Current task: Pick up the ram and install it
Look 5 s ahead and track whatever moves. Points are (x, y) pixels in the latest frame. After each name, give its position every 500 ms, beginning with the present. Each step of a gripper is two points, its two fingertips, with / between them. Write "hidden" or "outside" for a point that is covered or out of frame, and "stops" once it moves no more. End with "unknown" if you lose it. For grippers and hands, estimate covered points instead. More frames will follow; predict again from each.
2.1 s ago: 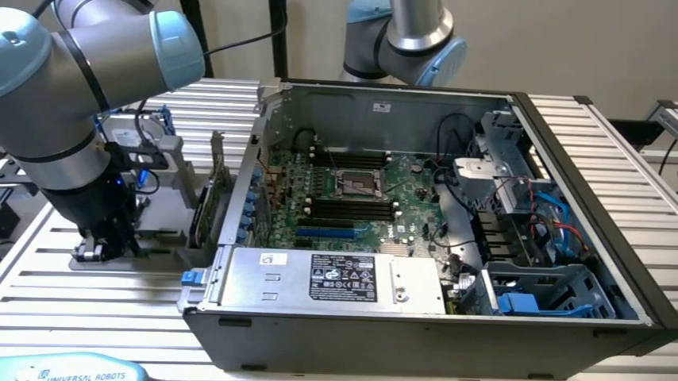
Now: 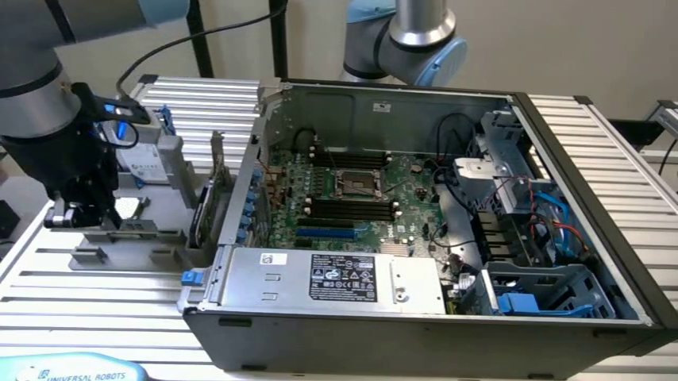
green RAM stick: (103, 226) (99, 214) (95, 201) (96, 191) (104, 178) (116, 165) (136, 158) (156, 152) (177, 148) (200, 147) (221, 147)
gripper: (111, 223)/(110, 226) (105, 213)/(104, 215) (102, 201)/(100, 203) (104, 189)/(103, 191) (114, 175)/(113, 178) (127, 161)/(126, 164) (145, 152)/(144, 154) (167, 147)/(166, 149) (188, 146)/(188, 148) (209, 146)/(209, 148) (230, 146)/(230, 149)

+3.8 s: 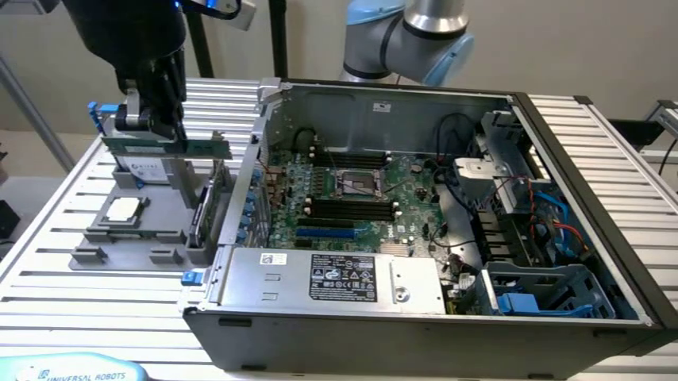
green RAM stick: (167, 148) (191, 147) (213, 147) (234, 147) (252, 148) (272, 149) (293, 150) (316, 152) (336, 154) (349, 152) (355, 149)
gripper: (180, 146)/(179, 148) (201, 146)/(200, 148) (222, 146)/(221, 148) (243, 146)/(242, 149) (263, 147)/(263, 149) (284, 147)/(284, 150) (304, 148)/(304, 151) (324, 151)/(324, 153) (343, 153)/(343, 155) (358, 152)/(359, 154) (363, 147)/(363, 149)

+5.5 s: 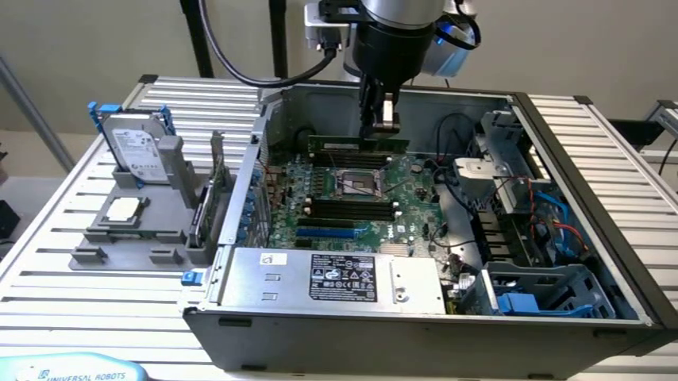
green RAM stick: (359, 144) (360, 144) (361, 144) (361, 144) (361, 144) (361, 144) (361, 145) (360, 148) (360, 151) (359, 157) (359, 161)
gripper: (365, 143)/(365, 145) (367, 142)/(368, 145) (368, 143)/(368, 145) (368, 143)/(368, 145) (368, 143)/(368, 145) (368, 143)/(368, 145) (368, 143)/(368, 145) (368, 144)/(368, 146) (367, 149)/(367, 151) (366, 155)/(366, 156) (365, 159)/(365, 161)

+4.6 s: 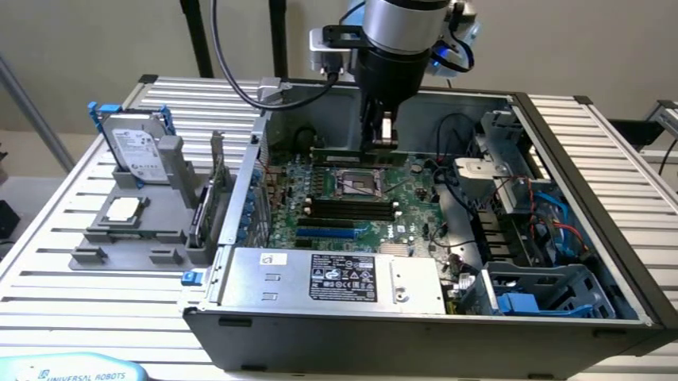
green RAM stick: (359, 158) (358, 162) (358, 167) (357, 172) (356, 177) (356, 182) (356, 187) (355, 193) (355, 197) (355, 200) (354, 203)
gripper: (366, 155)/(366, 157) (365, 160)/(365, 162) (364, 165)/(365, 167) (364, 170)/(364, 172) (363, 175)/(363, 177) (362, 181)/(363, 183) (362, 186)/(362, 188) (362, 190)/(362, 192) (362, 195)/(362, 196) (361, 199)/(362, 201) (361, 203)/(361, 205)

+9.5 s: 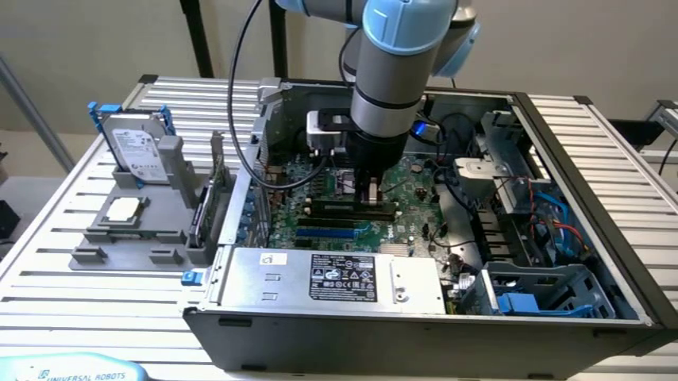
gripper: (359, 205)/(359, 207) (359, 206)/(359, 208) (359, 206)/(359, 208) (359, 206)/(359, 208) (359, 202)/(360, 211) (360, 195)/(361, 204) (360, 192)/(361, 196) stops

